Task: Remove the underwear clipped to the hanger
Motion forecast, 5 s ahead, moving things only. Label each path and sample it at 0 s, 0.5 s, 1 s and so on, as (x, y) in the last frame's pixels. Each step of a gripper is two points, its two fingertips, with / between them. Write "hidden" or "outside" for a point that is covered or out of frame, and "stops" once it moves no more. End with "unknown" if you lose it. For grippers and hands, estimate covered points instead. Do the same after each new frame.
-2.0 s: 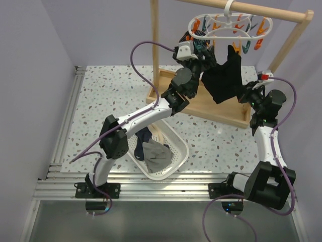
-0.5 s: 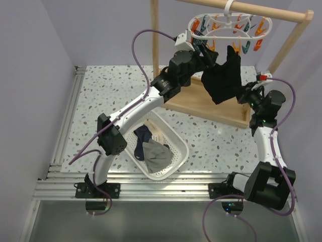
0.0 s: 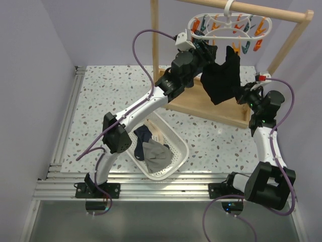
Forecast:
robot's left gripper: (203, 50)/(215, 46) (202, 46)/(216, 42) (205, 42)/(213, 39) (208, 41)/(214, 39) (197, 48)/(214, 45) (189, 53)/(206, 58) (184, 77)/(198, 86) (139, 84)/(156, 93) (134, 92)/(152, 98) stops
robot's right gripper: (233, 87)/(233, 87) (232, 87)/(232, 87) (230, 87)/(231, 87) (230, 87)/(231, 87) (227, 86)/(237, 83) (223, 85)/(238, 73) (213, 87)/(229, 70) (205, 92)/(223, 76) (206, 69)/(227, 60) (217, 54)/(239, 49) (217, 54)/(237, 49)

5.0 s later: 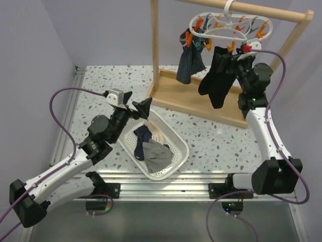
black underwear: (218, 78) (220, 76) (218, 77) (205, 100) (204, 101) (204, 101) (204, 101) (204, 101) (204, 101) (180, 107) (169, 129)
robot's left gripper: (132, 91)/(150, 97) (132, 91)/(150, 97) (132, 92)/(150, 97) (131, 92)/(150, 97) (137, 94)/(155, 100) (140, 100)/(157, 105) (136, 107)/(153, 111) (130, 112)/(146, 112) (129, 114)/(145, 114) (121, 112)/(137, 114) (110, 110)/(127, 113)
robot's right gripper: (217, 54)/(237, 48) (218, 44)/(238, 38) (225, 41)/(230, 39) (220, 43)/(234, 38) (218, 55)/(240, 46) (214, 87)/(232, 76) (195, 106)/(209, 101) (190, 102)/(203, 100) (196, 102)/(196, 102) (188, 84)/(188, 84) (165, 103)/(165, 103)

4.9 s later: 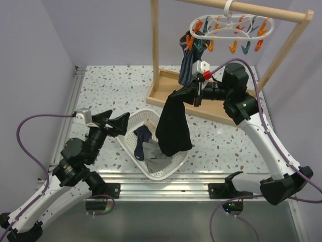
black underwear: (174, 127) (152, 137) (158, 143) (163, 147) stops
robot's left gripper: (112, 110)/(128, 112) (109, 113)/(125, 115) (110, 114)/(125, 115) (129, 107)/(146, 111) (155, 70)/(171, 77) (173, 48)/(186, 52) (182, 40)/(193, 41) (184, 36)/(194, 37) (189, 37)/(197, 38) (194, 35)/(195, 35) (186, 40)/(197, 41)
robot's right gripper: (171, 96)/(171, 95) (158, 118)/(158, 117) (161, 122)/(161, 120) (170, 127)/(174, 110) (186, 127)/(192, 112) (193, 125)/(200, 113) stops

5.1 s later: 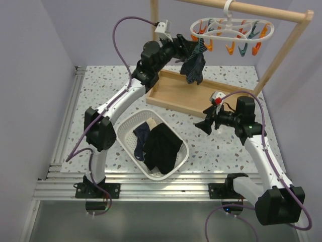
navy striped underwear: (193, 62) (191, 65) (193, 60) (193, 62) (195, 62) (202, 67) (211, 74) (211, 78) (200, 78) (189, 85) (206, 101)
white clip hanger: (232, 32) (232, 32) (232, 32) (232, 32) (232, 32) (232, 32) (235, 32) (235, 33) (234, 33) (227, 34) (225, 34)
robot's left gripper: (184, 40)/(196, 42) (163, 43)/(180, 50) (132, 77)/(149, 84) (115, 100)/(131, 102) (114, 103)/(131, 104) (126, 99)/(142, 102) (151, 85)/(166, 90) (164, 72)/(178, 78) (161, 72)/(176, 77) (142, 68)/(159, 75) (140, 69)/(157, 77)
robot's right gripper: (195, 124)/(203, 112) (189, 109)/(198, 96) (186, 88)/(199, 77) (182, 77)/(193, 72) (194, 76)/(194, 76) (219, 83)/(219, 83) (231, 93)/(232, 93) (233, 97)/(233, 97) (206, 99)/(206, 99) (201, 105)/(201, 105) (215, 118)/(215, 117)

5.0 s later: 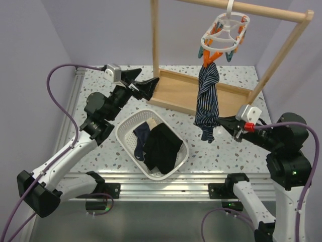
navy striped underwear: (207, 101) (214, 100) (217, 98) (216, 99) (215, 99) (216, 98) (217, 99) (216, 99) (224, 123) (222, 130) (209, 127)
robot's left gripper: (141, 69)/(157, 77) (151, 72)/(165, 80) (182, 65)/(192, 75) (201, 58)/(203, 69) (203, 62)/(203, 70) (209, 55)/(209, 65) (212, 55)/(214, 63) (216, 53)/(218, 60) (218, 56)/(218, 58) (207, 58)/(212, 67) (182, 60)/(193, 73)
robot's right gripper: (216, 117)/(216, 116) (234, 107)/(234, 107) (236, 105)/(236, 105) (237, 105)/(237, 105) (236, 106)/(236, 106) (236, 107)/(236, 107) (236, 107)/(236, 107) (235, 108)/(235, 108) (235, 108)/(235, 108) (234, 108)/(234, 108) (222, 112)/(224, 111)

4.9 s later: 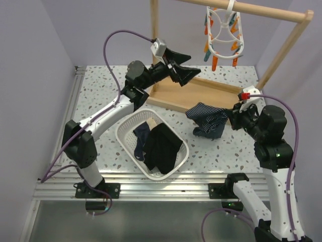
navy striped underwear: (208, 120) (214, 150) (214, 150) (214, 150) (213, 150) (204, 135) (160, 129) (146, 140) (143, 143) stops
robot's left gripper: (190, 57)/(200, 69) (165, 76)/(178, 90) (188, 116)/(197, 134) (206, 138)/(215, 150) (207, 146)/(207, 147) (205, 125)/(205, 125) (148, 107)/(148, 107) (140, 133)/(140, 133) (135, 123)/(154, 126) (112, 109)/(132, 108) (91, 109)/(109, 103)
robot's right gripper: (227, 110)/(227, 110) (213, 119)/(227, 111) (216, 126)/(230, 122) (231, 128)/(246, 130) (235, 128)/(251, 132) (235, 128)/(251, 130) (234, 127)/(250, 130) (233, 127)/(248, 129) (233, 125)/(250, 125) (237, 118)/(257, 117) (254, 111)/(276, 118)

